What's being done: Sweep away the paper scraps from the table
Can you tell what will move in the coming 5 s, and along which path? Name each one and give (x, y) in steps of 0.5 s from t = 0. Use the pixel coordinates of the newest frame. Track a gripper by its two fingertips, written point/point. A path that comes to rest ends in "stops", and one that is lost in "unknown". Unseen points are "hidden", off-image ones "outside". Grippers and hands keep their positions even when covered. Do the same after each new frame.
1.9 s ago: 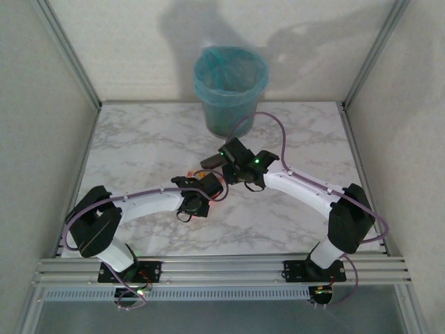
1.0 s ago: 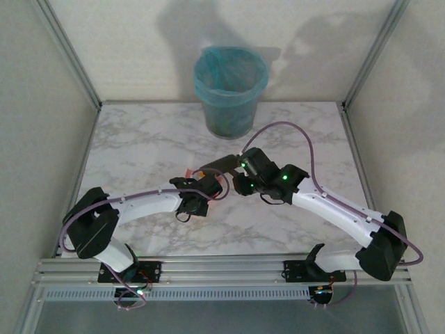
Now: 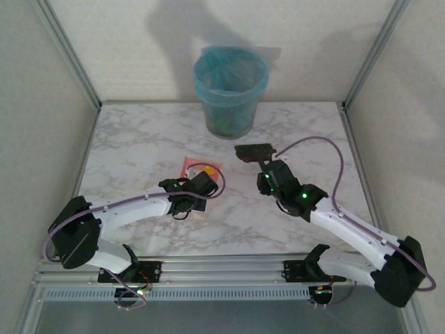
pink dustpan: (200, 176) (219, 144) (240, 117) (251, 92) (252, 70) (253, 66) (251, 65) (241, 58) (229, 54) (230, 52) (219, 101)
dark brown hand brush: (257, 157) (274, 157) (270, 158) (267, 160) (265, 162) (265, 162) (264, 163) (264, 163) (264, 163) (265, 160) (273, 157)
orange paper scrap: (209, 170) (226, 143) (246, 122) (254, 97) (253, 72) hidden hidden hidden hidden hidden hidden
robot's left gripper: (192, 196)/(197, 197) (210, 165)/(215, 166) (238, 141)/(243, 141) (243, 119)/(248, 118) (247, 94)/(250, 91) (249, 76)/(251, 72) (250, 85)/(251, 81) (242, 81)/(241, 77) (233, 78)/(231, 74) (232, 82)/(232, 78) (231, 134)/(235, 133)
robot's right gripper: (263, 176)/(270, 177) (275, 176)/(282, 178) (271, 177)/(278, 179) (268, 179)/(275, 181) (268, 180)/(274, 182) (267, 180)/(274, 182) (267, 180)/(274, 182) (267, 181)/(274, 182) (266, 180)/(273, 182) (267, 179)/(274, 180) (275, 177)/(281, 179)

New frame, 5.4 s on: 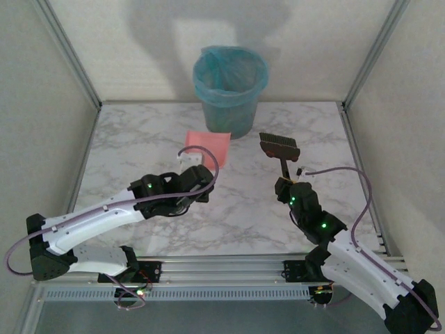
pink dustpan: (207, 151) (204, 166) (200, 181) (193, 184) (185, 185) stops
dark brown hand brush: (281, 154) (269, 158) (257, 161) (245, 165) (229, 170) (222, 171) (227, 169) (223, 170) stops
robot's left gripper: (198, 180)/(203, 181) (182, 201)/(187, 201) (194, 211)/(198, 212) (191, 203)/(195, 203) (174, 200)/(186, 200) (162, 189)/(182, 186) (154, 188)/(175, 182) (146, 186)/(172, 176) (124, 166)/(149, 150) (93, 111)/(121, 91) (87, 145)/(104, 125)
robot's right gripper: (281, 178)/(288, 180) (273, 180)/(279, 181) (264, 184)/(271, 185) (256, 183)/(262, 184) (244, 187)/(250, 186) (236, 189)/(242, 187) (239, 186)/(245, 185) (232, 187)/(245, 185) (267, 171)/(289, 178) (283, 161)/(304, 173) (300, 147)/(325, 154)

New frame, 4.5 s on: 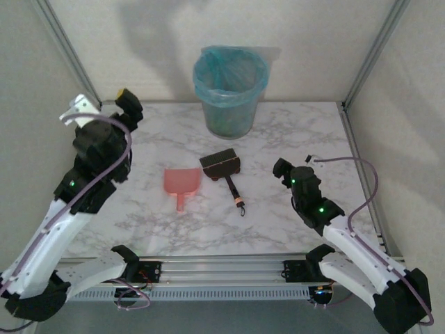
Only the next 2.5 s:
robot's left gripper: (93, 112)/(121, 91) (87, 144)/(104, 124) (89, 153)/(108, 136) (108, 164)/(131, 152) (108, 168)/(132, 158) (110, 161)/(133, 151)
robot's right gripper: (283, 161)/(305, 173) (300, 147)/(325, 154) (283, 156)/(307, 155) (292, 164)/(316, 166) (291, 163)/(315, 165) (297, 161)/(320, 165)

